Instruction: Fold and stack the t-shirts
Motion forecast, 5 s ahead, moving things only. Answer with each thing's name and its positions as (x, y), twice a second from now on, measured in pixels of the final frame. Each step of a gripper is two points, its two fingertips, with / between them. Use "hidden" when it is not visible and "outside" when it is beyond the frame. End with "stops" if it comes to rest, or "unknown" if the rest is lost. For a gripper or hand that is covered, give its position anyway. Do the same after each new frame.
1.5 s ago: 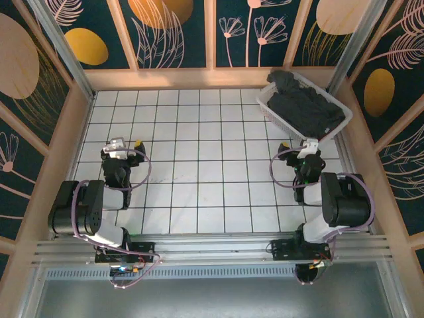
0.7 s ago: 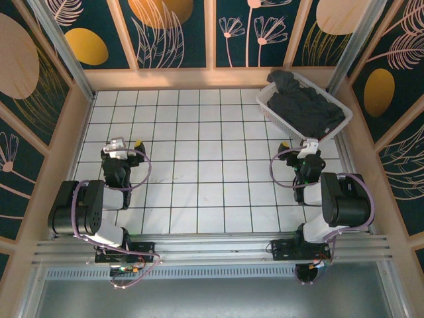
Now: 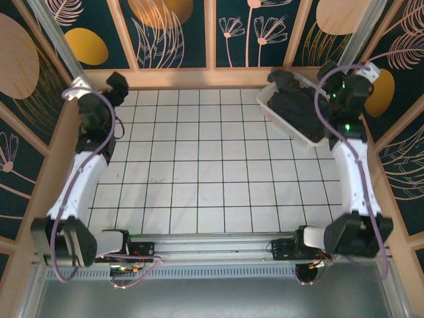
dark gray t-shirt: (305, 107) (303, 100) (301, 92) (298, 85) (250, 121) (202, 158) (198, 156) (194, 155) (191, 155) stops
robot's left gripper: (98, 92)/(115, 75) (179, 117)/(192, 111) (182, 118)/(188, 115) (174, 113)/(180, 110) (134, 115)/(146, 108) (136, 147)/(149, 140) (169, 184)/(180, 176) (177, 184)/(180, 181) (147, 180)/(156, 172) (170, 190)/(177, 180) (178, 190)/(183, 181)
robot's right gripper: (331, 65)/(348, 80) (297, 114)/(309, 123) (304, 106)/(304, 106) (311, 54)/(311, 54) (187, 76)/(196, 76) (203, 127)/(215, 129) (245, 146)/(256, 150) (248, 152)/(259, 155) (245, 152)/(256, 155) stops

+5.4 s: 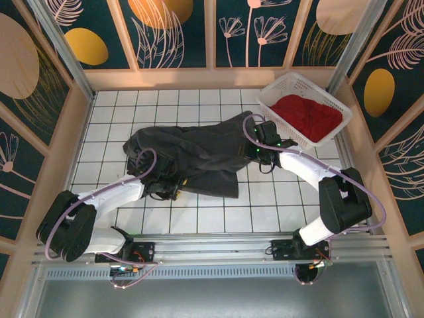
dark gray t-shirt: (190, 156) (190, 156) (189, 156) (182, 159) (178, 161) (178, 161) (178, 160) (180, 158) (184, 150) (190, 123) (185, 125)
robot's left gripper: (180, 192)/(184, 183) (178, 192)/(181, 186) (181, 191)/(181, 191) (135, 186)/(136, 186) (129, 182)/(130, 182) (129, 181)/(129, 180) (129, 180)/(129, 180) (127, 175)/(127, 175) (122, 150)/(122, 150) (107, 113)/(108, 113) (67, 93)/(67, 92)
robot's right gripper: (243, 152)/(255, 155) (243, 152)/(255, 155) (244, 152)/(255, 155) (251, 147)/(262, 151) (244, 159)/(254, 161) (237, 147)/(249, 147) (240, 150)/(248, 149) (269, 143)/(269, 143) (279, 134)/(279, 134) (289, 92)/(289, 92) (317, 82)/(317, 83)

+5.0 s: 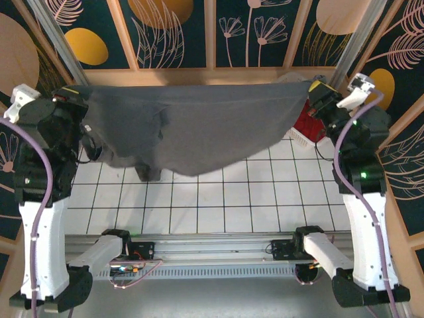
dark gray t-shirt: (185, 125) (187, 134) (175, 86) (183, 111) (191, 136) (191, 136) (191, 136) (191, 136) (191, 136) (188, 137) (186, 138)
robot's left gripper: (68, 92)/(68, 92) (100, 89)/(100, 88) (62, 41)/(62, 41) (108, 162)/(117, 147) (132, 193)/(139, 184) (140, 196)/(146, 188) (162, 190)/(169, 186) (174, 213)/(185, 211) (174, 214)/(182, 212) (141, 207)/(141, 206) (129, 201)/(129, 201)
robot's right gripper: (316, 82)/(316, 82) (275, 74)/(275, 74) (289, 47)/(289, 47) (268, 153)/(278, 160) (259, 159)/(269, 164) (257, 154)/(266, 159) (263, 151)/(272, 155) (263, 151)/(272, 155) (263, 150)/(272, 154) (271, 153)/(281, 158) (267, 164)/(275, 167)

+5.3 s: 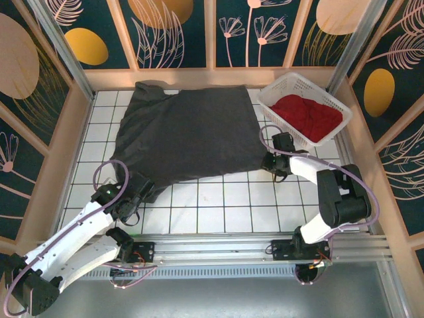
dark gray t-shirt: (185, 138) (187, 143) (189, 147) (191, 151) (191, 147) (191, 142) (191, 138) (191, 137) (191, 136) (190, 137) (186, 143)
robot's left gripper: (128, 201)/(129, 201) (128, 201)/(128, 201) (122, 204)/(122, 204) (127, 197)/(128, 197) (130, 160)/(130, 160) (121, 149)/(122, 149) (123, 143)/(124, 142) (127, 133)/(127, 133) (114, 134)/(130, 127) (121, 170)/(127, 164) (115, 172)/(120, 166)
robot's right gripper: (265, 165)/(272, 168) (269, 163)/(270, 163) (279, 184)/(279, 184) (276, 190)/(276, 190) (272, 165)/(272, 166) (271, 153)/(272, 153) (269, 148)/(269, 148) (267, 146)/(267, 146) (262, 135)/(274, 144) (266, 154)/(272, 157) (265, 157)/(270, 160)

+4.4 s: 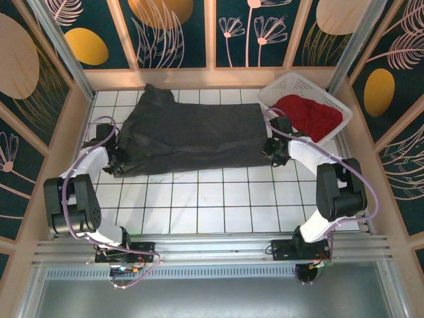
dark gray t-shirt: (191, 136) (187, 142) (184, 148) (184, 153) stops
robot's left gripper: (118, 168)/(124, 162) (117, 170)/(122, 165) (109, 187)/(113, 180) (119, 170)/(126, 158) (134, 178)/(138, 167) (140, 168)/(140, 168) (156, 151)/(157, 150) (159, 152)/(169, 147) (154, 147)/(163, 143) (158, 156)/(164, 154) (164, 154)/(164, 154)
robot's right gripper: (267, 154)/(273, 157) (265, 157)/(269, 159) (267, 178)/(272, 182) (241, 154)/(252, 160) (224, 150)/(234, 155) (224, 151)/(233, 156) stops

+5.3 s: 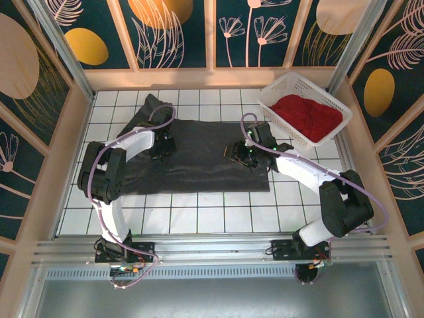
dark gray t-shirt: (184, 153) (184, 153) (184, 153) (182, 156) (179, 170) (179, 175) (179, 175) (179, 175) (179, 175) (180, 177) (181, 179)
robot's left gripper: (167, 154)/(167, 154) (159, 153)/(170, 151) (131, 163)/(135, 161) (125, 179)/(128, 176) (121, 192)/(123, 189) (112, 160)/(116, 152) (131, 112)/(135, 107) (140, 114)/(147, 109) (148, 112)/(148, 112) (144, 104)/(144, 104) (144, 116)/(144, 116)
robot's right gripper: (227, 154)/(234, 158) (229, 157)/(236, 161) (246, 171)/(250, 173) (248, 175)/(253, 178) (244, 194)/(251, 196) (246, 168)/(256, 173) (243, 132)/(252, 137) (242, 131)/(251, 135) (252, 139)/(262, 144) (257, 140)/(265, 144) (261, 143)/(261, 143)

